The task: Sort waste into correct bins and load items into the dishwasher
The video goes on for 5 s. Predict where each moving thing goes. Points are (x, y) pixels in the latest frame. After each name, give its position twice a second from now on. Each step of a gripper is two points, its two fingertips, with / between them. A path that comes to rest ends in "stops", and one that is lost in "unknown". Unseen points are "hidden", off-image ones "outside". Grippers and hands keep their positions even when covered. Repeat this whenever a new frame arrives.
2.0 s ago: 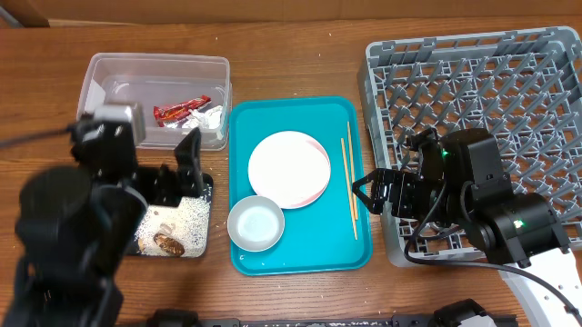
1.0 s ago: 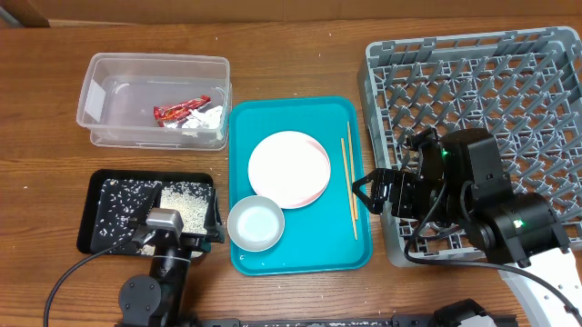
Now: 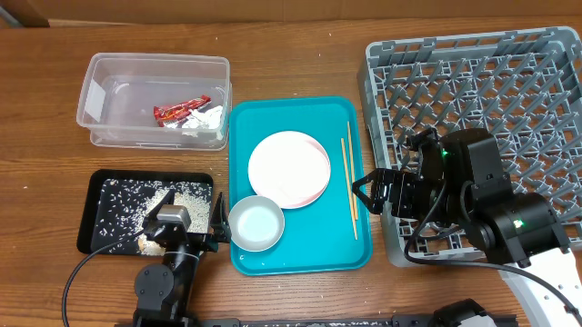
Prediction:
small pink bowl: (301, 168) (301, 168) (301, 168) (302, 168) (303, 169) (323, 146) (368, 106) (462, 83) (476, 97) (457, 106) (440, 118)
robot's right gripper: (354, 189)/(392, 194) (327, 201)/(357, 201) (309, 166)/(339, 168) (318, 169)/(330, 171) (331, 175)/(332, 175) (336, 173)/(336, 173) (413, 114)/(413, 114) (490, 102)/(490, 102) (484, 108)/(484, 108) (465, 118)/(466, 118) (443, 121)/(458, 122)

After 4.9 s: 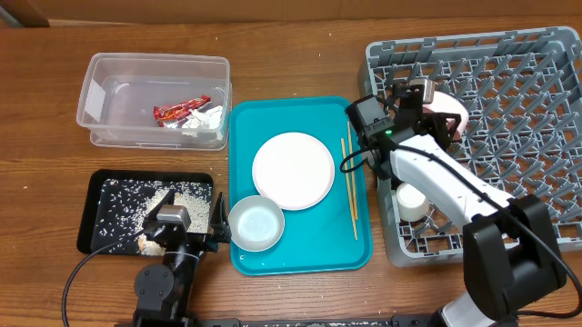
small pink bowl: (443, 115) (427, 130) (419, 137) stops
small grey bowl: (256, 223) (256, 223) (256, 223) (256, 223) (272, 217) (338, 154) (404, 90) (452, 64) (475, 64) hidden hidden
robot's right gripper: (446, 122)/(459, 122) (421, 126)/(442, 127) (304, 187)/(320, 183) (274, 228)/(289, 223) (294, 228)/(294, 228) (354, 151)/(355, 151) (471, 67)/(471, 67) (506, 66)/(506, 66) (504, 85)/(505, 85) (499, 95)/(499, 95) (483, 71)/(483, 71)

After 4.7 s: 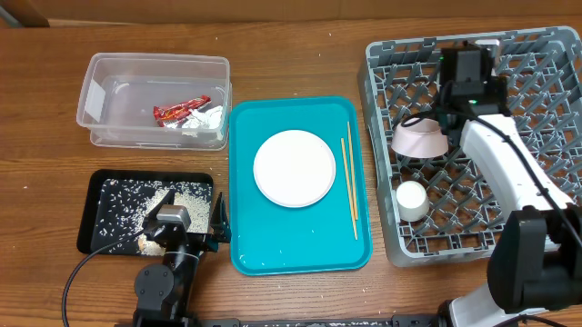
small grey bowl: hidden hidden (440, 61) (438, 62) (433, 65) (417, 84) (407, 98) stops
pale pink plate: (294, 168) (294, 168) (294, 168) (294, 168) (294, 168) (294, 168) (294, 168) (294, 168) (293, 166) (321, 140) (452, 65)
robot's right gripper: (491, 90)/(491, 90) (478, 70)/(478, 70) (469, 59)/(469, 59) (455, 65)/(456, 65) (432, 62)/(456, 57) (414, 75)/(450, 72) (349, 146)/(374, 141) (322, 183)/(337, 185) (328, 182)/(333, 184) (340, 155)/(340, 156) (522, 102)/(522, 102)

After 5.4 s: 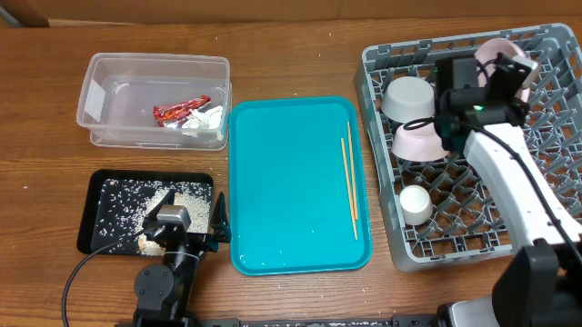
pale pink plate: (498, 80) (489, 116) (487, 127) stops
wooden chopstick: (349, 189) (349, 189) (349, 189) (348, 189) (343, 191) (346, 195) (354, 200) (354, 200) (352, 200) (347, 204) (347, 208)
robot's right gripper: (523, 111)/(523, 112) (499, 116)/(516, 122) (395, 117)/(422, 121) (336, 176)/(352, 174) (334, 182)/(350, 180) (344, 190)/(345, 190) (355, 125)/(355, 125) (344, 171)/(356, 169) (343, 182)/(356, 180) (344, 188)/(349, 187) (335, 185)/(345, 183)

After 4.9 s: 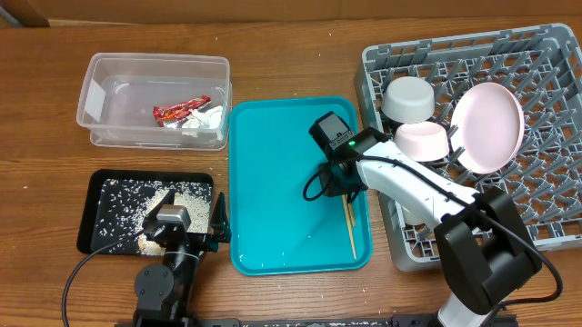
wooden chopstick: (345, 178) (344, 179) (344, 180) (344, 180) (344, 180) (344, 180) (350, 179) (352, 178) stops
robot's right gripper: (334, 185)/(346, 183) (340, 195)/(348, 194) (340, 199)/(353, 196) (332, 204)/(343, 201) (330, 201)/(340, 198) (327, 195)/(341, 190) (332, 201)/(343, 197) (337, 190)/(351, 186) (339, 191)/(353, 188) (338, 192)/(353, 189) (340, 197)/(354, 194)

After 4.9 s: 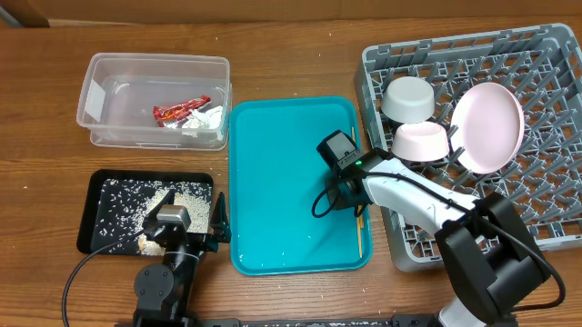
wooden chopstick: (357, 207) (352, 207) (348, 208) (348, 202) (379, 146) (397, 112) (397, 122) stops
wooden chopstick: (357, 178) (354, 179) (352, 179) (352, 178) (352, 178) (352, 178) (352, 178) (352, 178) (348, 182) stops
robot's right gripper: (340, 197)/(353, 195) (337, 192)/(353, 188) (339, 196)/(348, 194) (341, 186)/(341, 186) (379, 114)/(380, 114) (385, 112)/(403, 108) (335, 158)/(352, 151) (342, 182)/(357, 179) (345, 187)/(345, 187) (333, 160)/(348, 157) (341, 193)/(350, 191)

